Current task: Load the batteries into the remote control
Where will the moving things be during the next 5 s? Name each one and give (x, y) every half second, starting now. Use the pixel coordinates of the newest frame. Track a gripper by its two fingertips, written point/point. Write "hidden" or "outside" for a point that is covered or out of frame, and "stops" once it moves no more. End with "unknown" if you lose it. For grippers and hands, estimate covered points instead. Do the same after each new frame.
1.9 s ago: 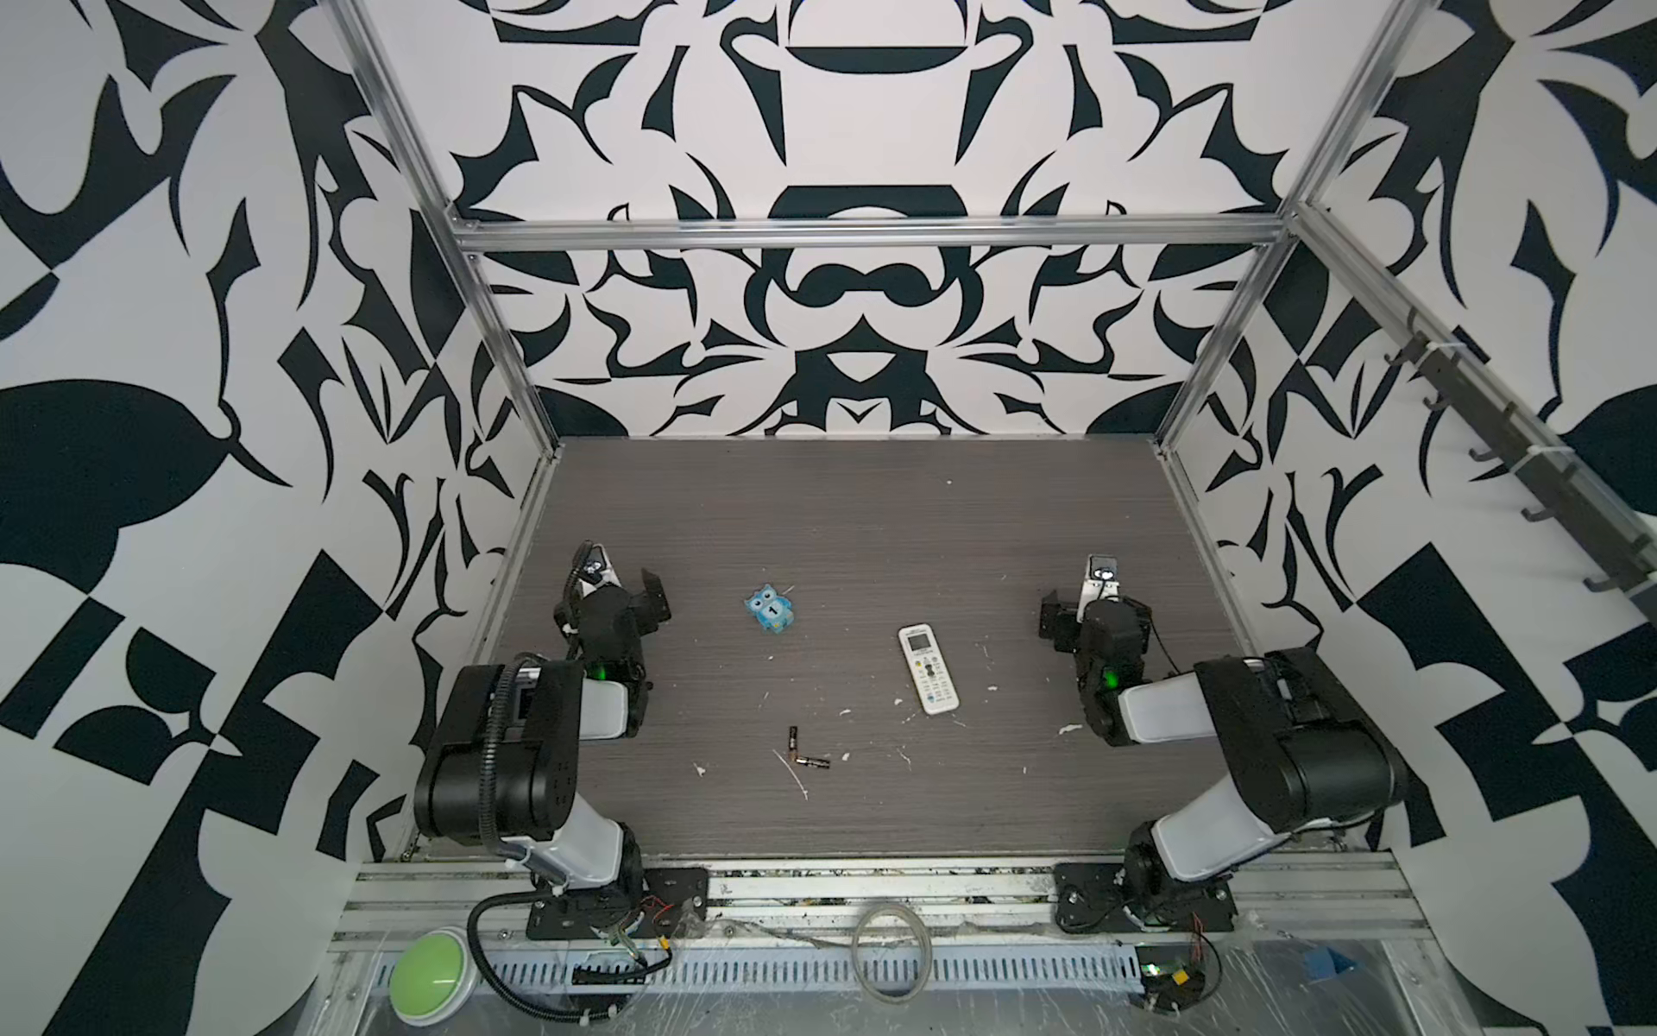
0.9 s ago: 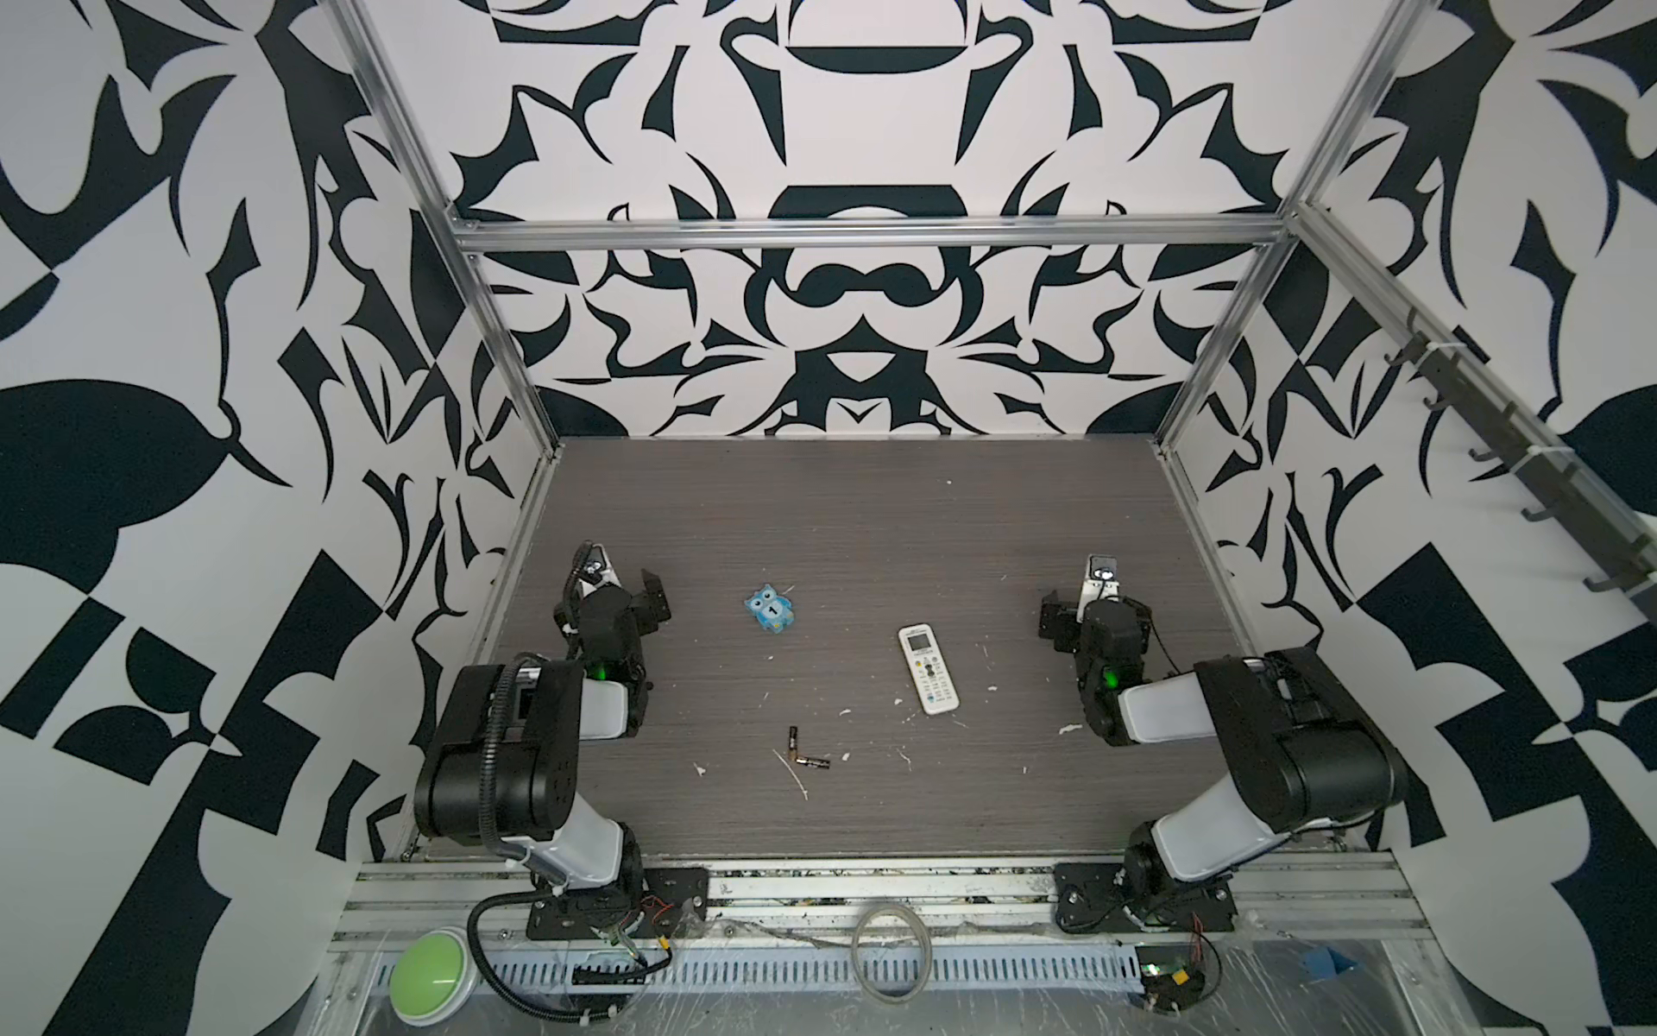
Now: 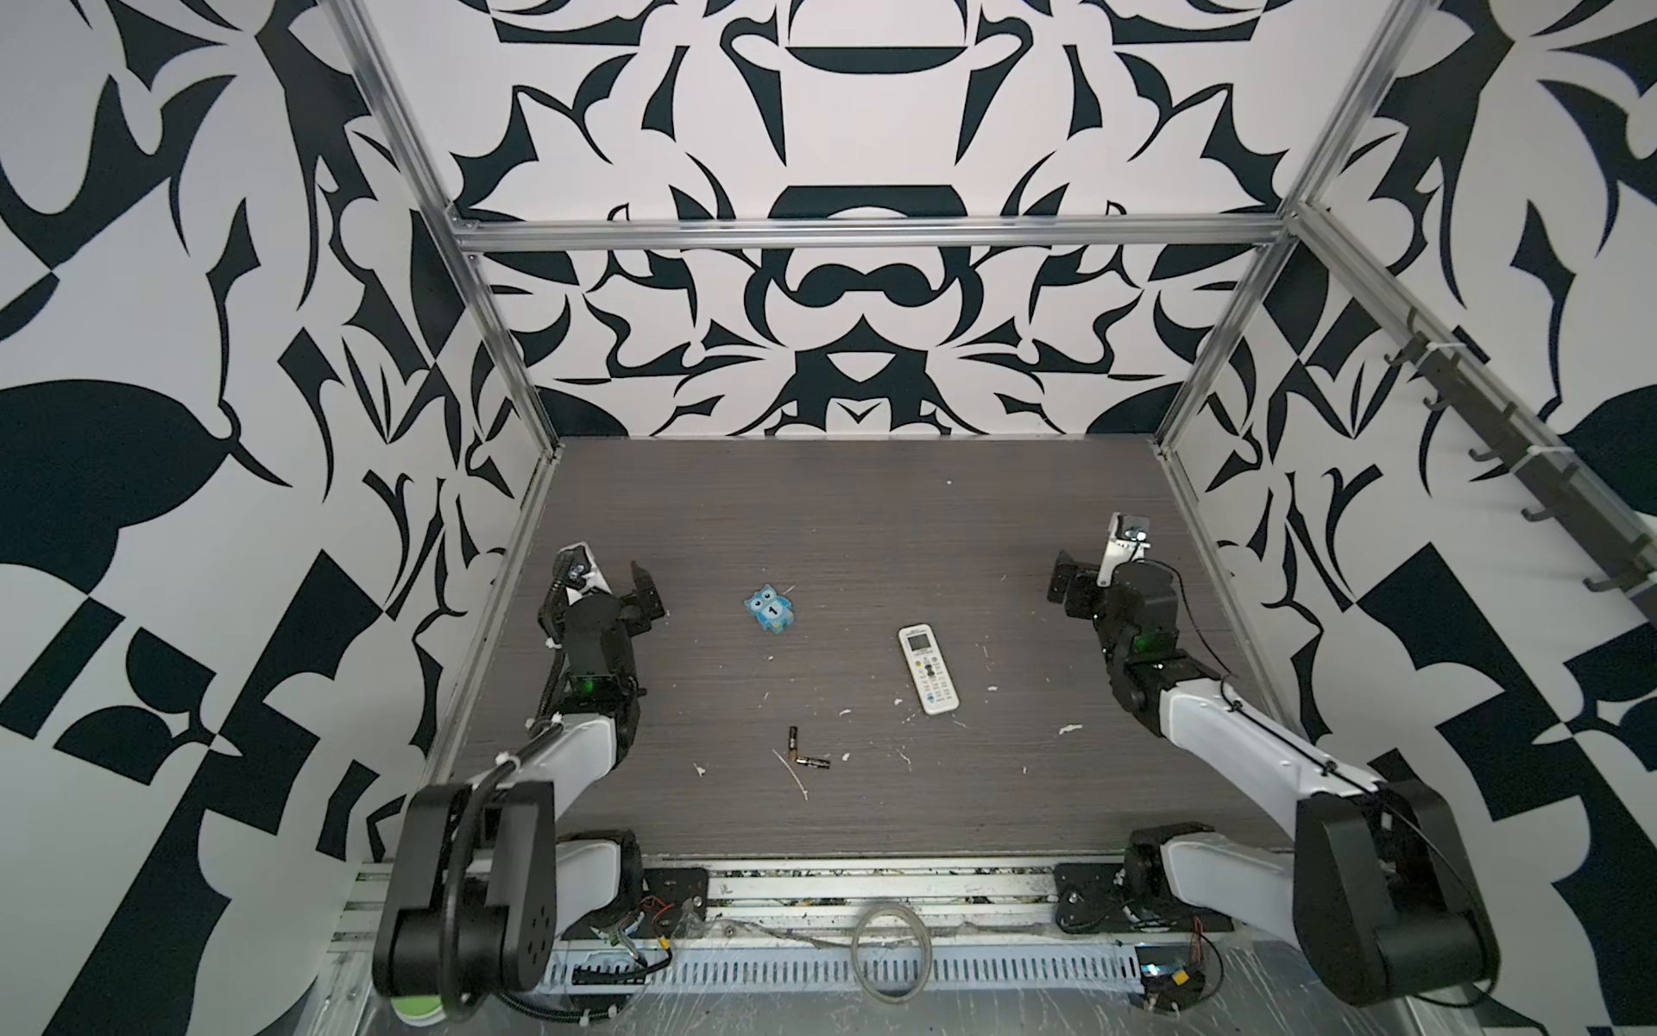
white remote control: (927, 668) (927, 668) (927, 668) (927, 668) (927, 668) (925, 668) (903, 642) (884, 611) (874, 599) stops
robot's left gripper: (565, 588)/(633, 564) (659, 576)/(722, 557) (756, 605)/(809, 601) (787, 615)/(837, 614) (790, 614)/(840, 613) (792, 611)/(842, 611) (809, 599)/(854, 604) (826, 585)/(861, 605) (843, 581)/(867, 610) stops
robot's right gripper: (1064, 554)/(1134, 564) (995, 598)/(1058, 601) (926, 657)/(984, 643) (915, 683)/(965, 666) (919, 694)/(959, 677) (925, 699)/(954, 684) (899, 681)/(927, 667) (874, 652)/(895, 635) (873, 646)/(889, 630) (870, 647)/(880, 629) (868, 656)/(873, 637)

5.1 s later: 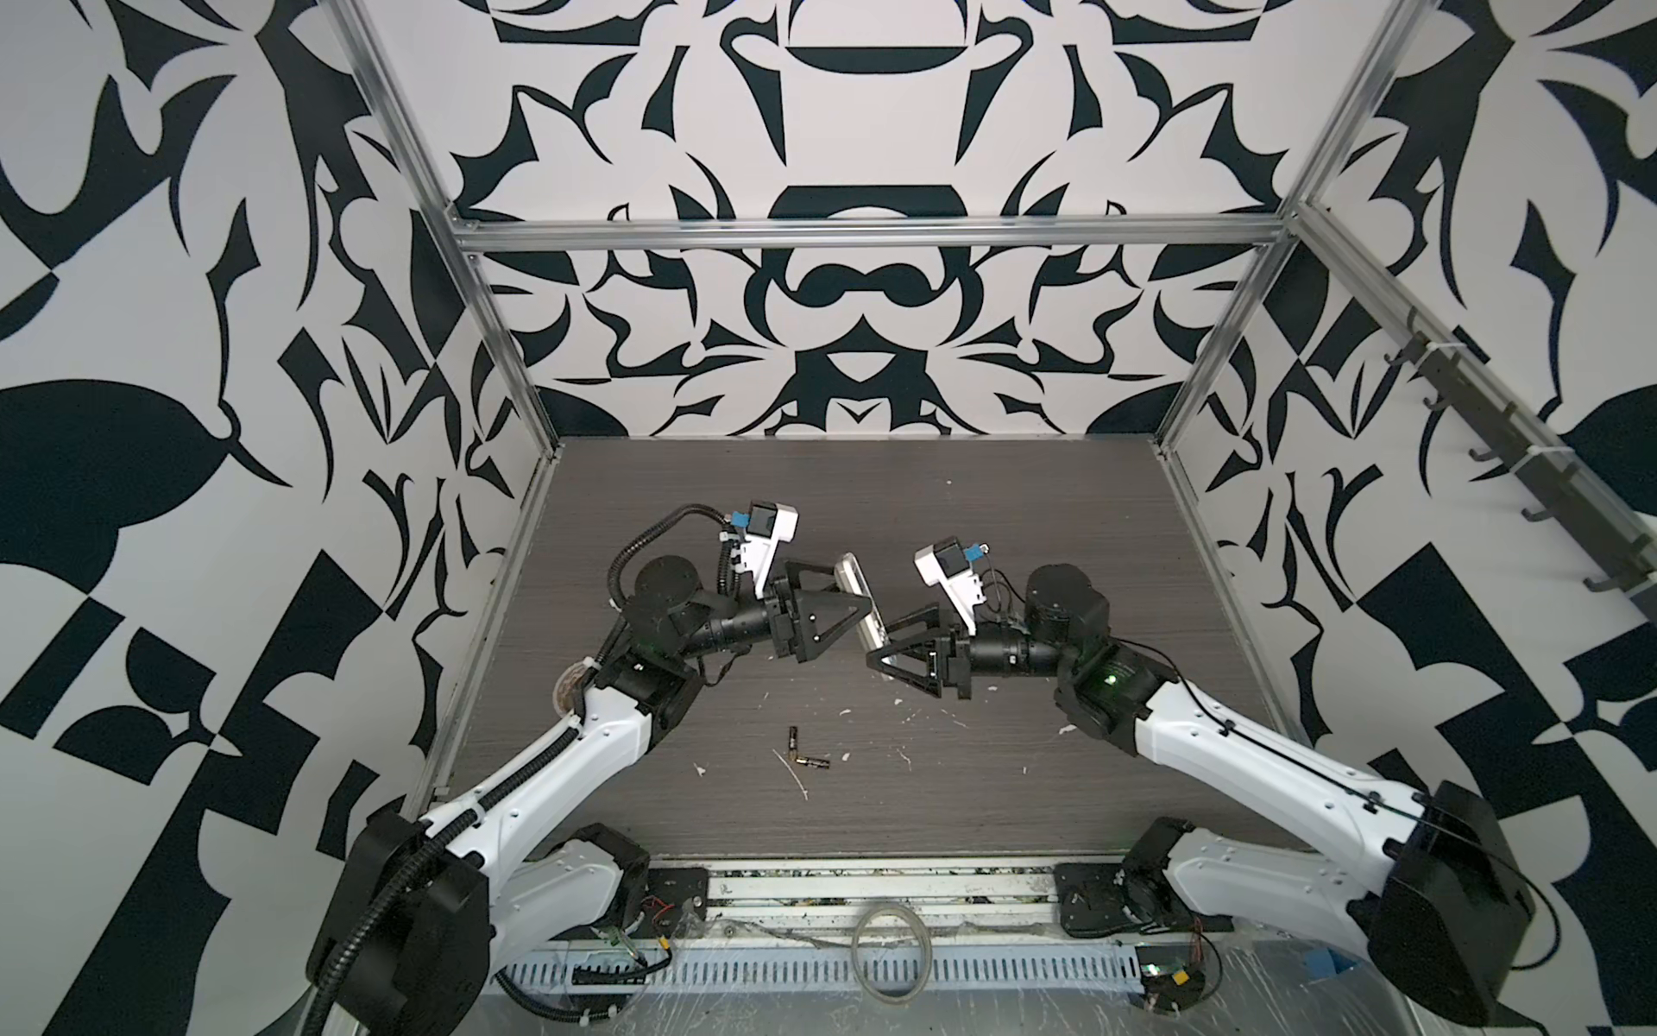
robot's left gripper: (853, 576)/(871, 605) (860, 582)/(869, 600) (859, 583)/(870, 595) (837, 576)/(858, 582) (816, 577)/(842, 576) stops
robot's right gripper: (868, 658)/(872, 639) (868, 663)/(871, 644) (865, 661)/(875, 635) (870, 656)/(895, 625) (858, 658)/(886, 626) (850, 660)/(879, 631) (846, 666)/(872, 638) (844, 667)/(868, 640) (837, 642)/(856, 622) stops

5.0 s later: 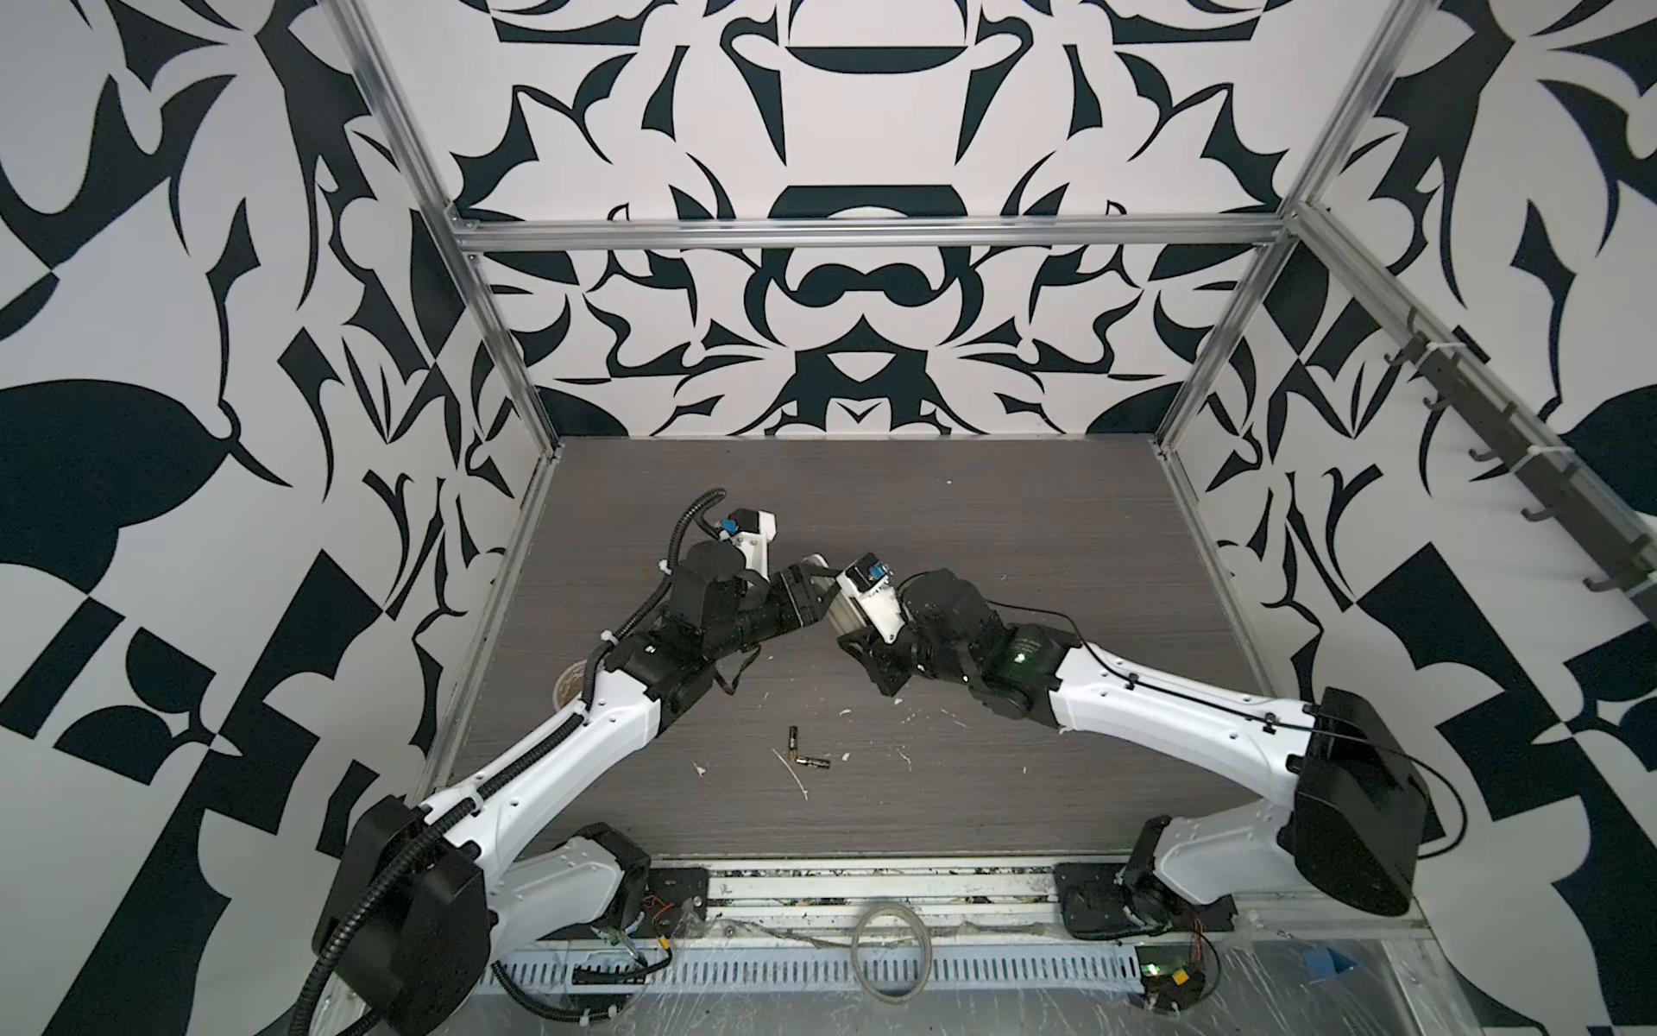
white remote control: (839, 603) (850, 598) (864, 589) (867, 583) (857, 598) (852, 606) (849, 611) (849, 616) (847, 624) (843, 634) (841, 647)
robot's left gripper: (820, 587)/(843, 578) (825, 585)/(860, 576) (833, 580)/(867, 588) (849, 572)/(873, 593) (852, 574)/(870, 598) (855, 578)/(868, 598) (857, 581)/(864, 590) (859, 584)/(865, 591) (854, 588)/(861, 593) (849, 597)/(857, 601) (848, 611)/(857, 613)
robot's right gripper: (842, 639)/(853, 629) (855, 636)/(867, 625) (877, 625)/(886, 616) (865, 634)/(869, 624) (861, 651)/(862, 640) (857, 660)/(858, 649) (855, 662)/(855, 652) (853, 666)/(853, 645) (852, 664)/(856, 641) (866, 664)/(878, 635) (880, 681)/(896, 636)

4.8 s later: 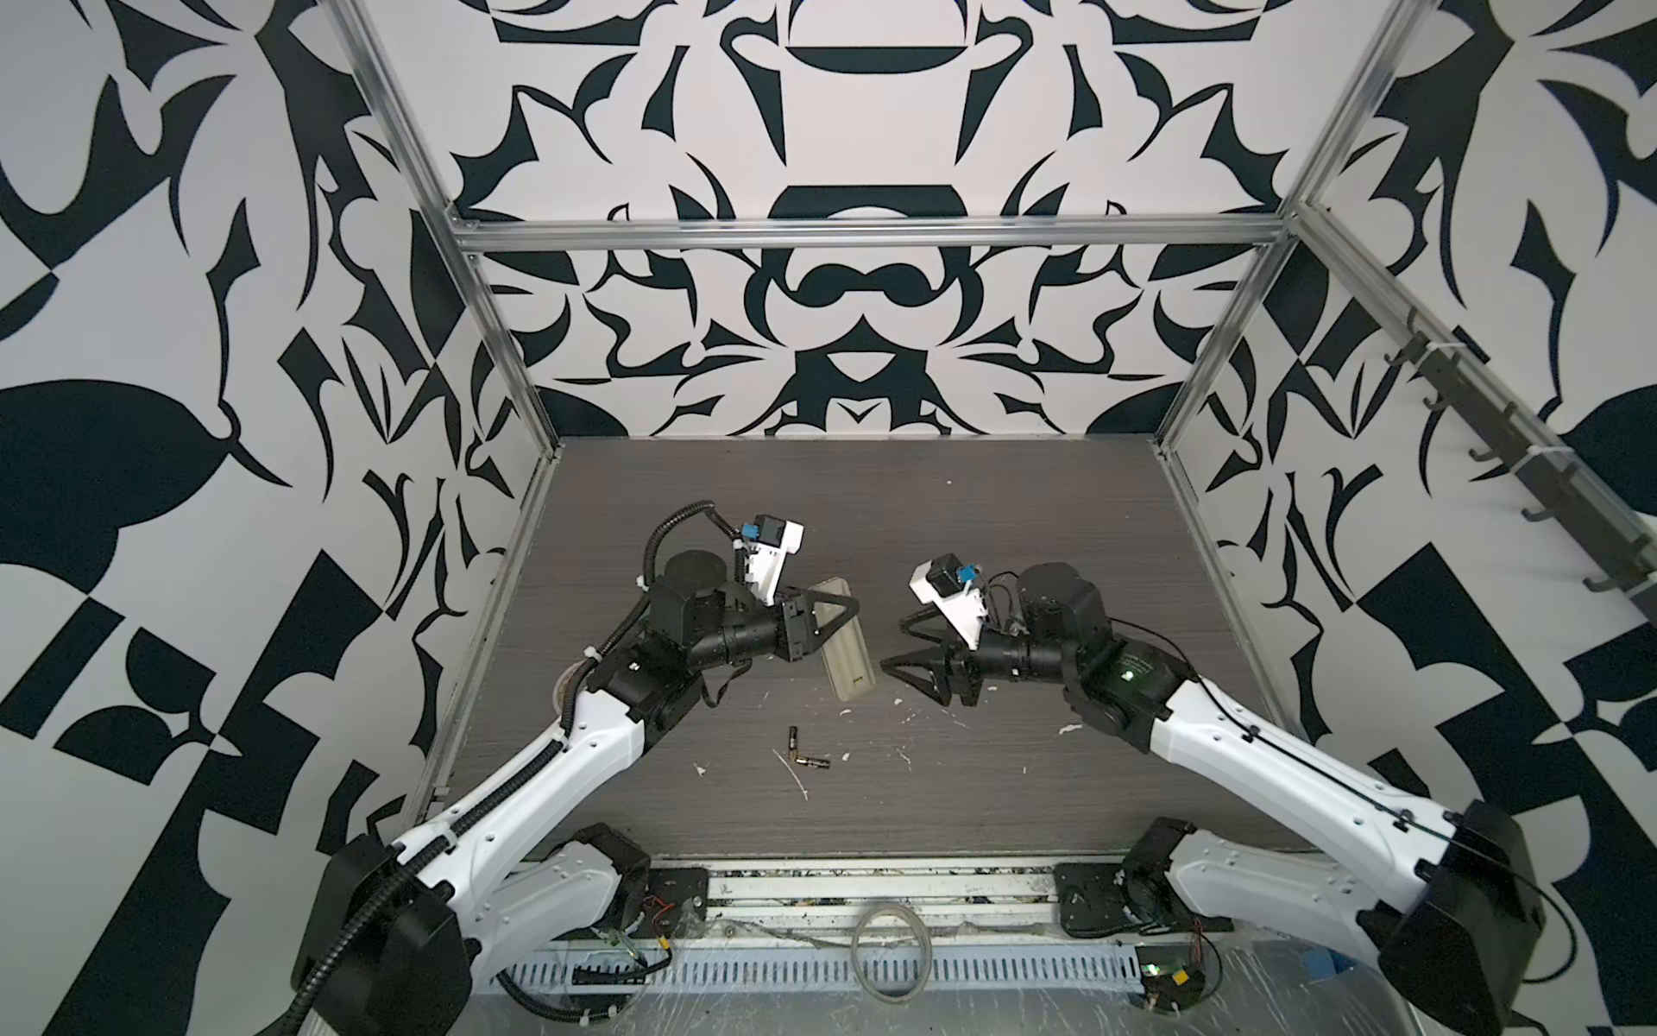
white remote control: (841, 640) (841, 662) (843, 677) stops
robot's left gripper: (848, 603)/(857, 606) (849, 629)/(859, 630) (855, 647)/(864, 647) stops
robot's right gripper: (881, 666)/(897, 628) (876, 697)/(890, 643) (864, 730)/(873, 675) (859, 733)/(866, 683) (854, 731)/(860, 684) (851, 725)/(856, 679) stops

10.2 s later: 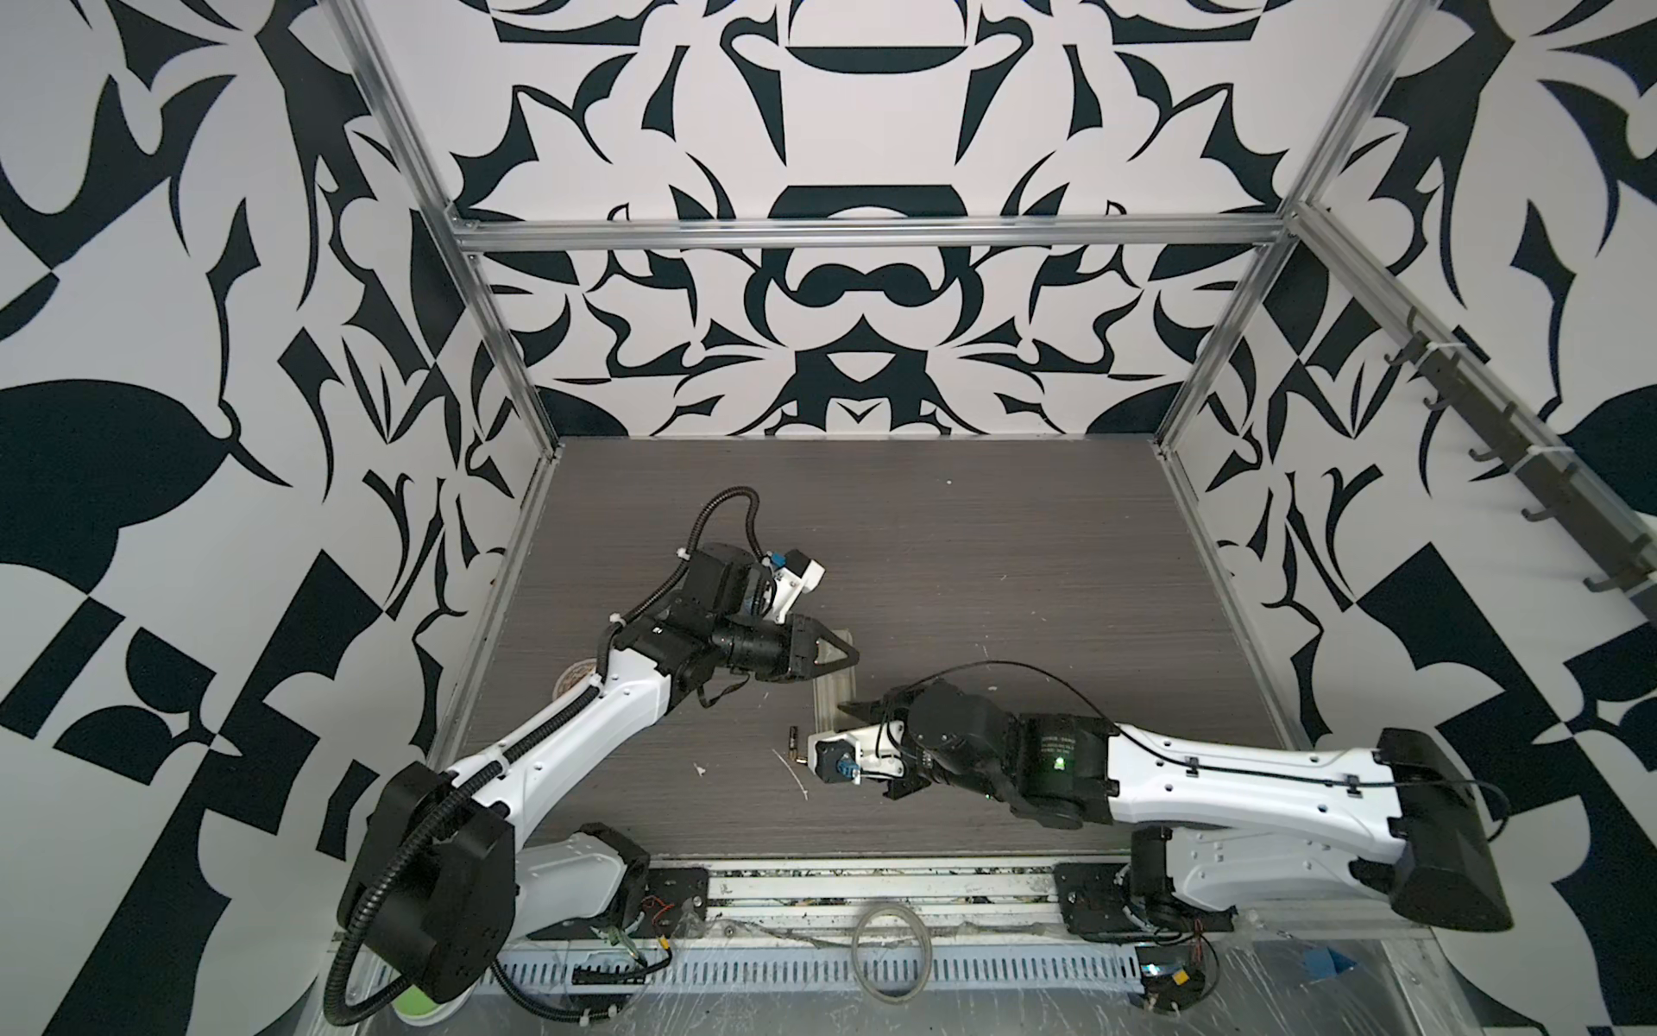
white remote control: (834, 689) (836, 684) (836, 681) (836, 681) (834, 681) (833, 681) (831, 680) (829, 679) (816, 666) (798, 648) (798, 650)
robot's left gripper: (850, 662)/(858, 660) (850, 657)/(859, 655) (850, 656)/(859, 654) (849, 654)/(858, 652) (847, 653)/(856, 651) (846, 653)/(855, 651) (844, 652)/(853, 649) (844, 652)/(852, 649) (819, 639)/(830, 636) (800, 617)/(813, 613) (798, 620)/(811, 616)
robot's right gripper: (842, 731)/(843, 702) (844, 724)/(845, 698) (847, 722)/(848, 697) (850, 719)/(852, 694) (849, 719)/(851, 690) (848, 719)/(851, 685) (848, 719)/(851, 682) (848, 717)/(853, 679) (854, 687)/(872, 641) (863, 641)/(887, 619) (837, 674)/(864, 654)

